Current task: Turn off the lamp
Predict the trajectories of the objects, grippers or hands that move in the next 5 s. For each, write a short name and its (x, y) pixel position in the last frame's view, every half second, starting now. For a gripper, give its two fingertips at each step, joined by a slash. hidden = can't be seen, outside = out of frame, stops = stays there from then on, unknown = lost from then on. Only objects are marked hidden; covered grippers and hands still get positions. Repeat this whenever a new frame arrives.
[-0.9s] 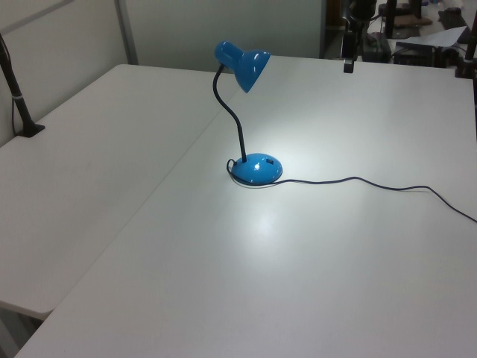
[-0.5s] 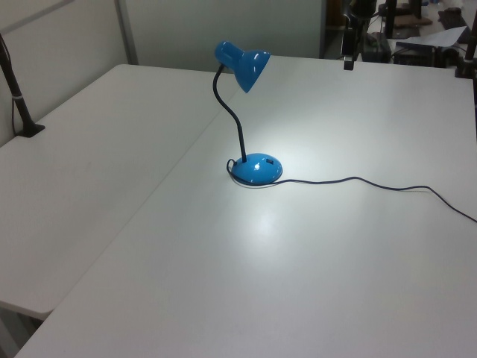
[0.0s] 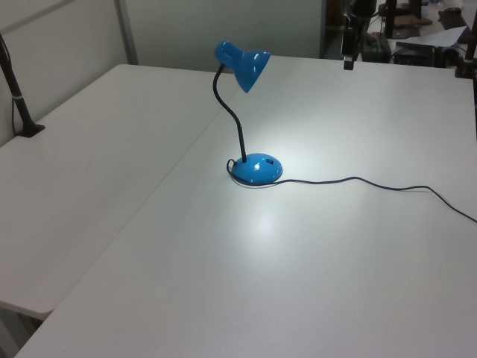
gripper: (358, 52)/(349, 69) (358, 52)/(349, 69) (357, 58)/(350, 69) (353, 66)/(353, 67) (345, 76)/(345, 77) (311, 108)/(310, 108) (288, 132)/(288, 132) (276, 149)/(276, 150) (272, 157)/(272, 157) (273, 159)/(273, 159) (288, 168)/(288, 168)

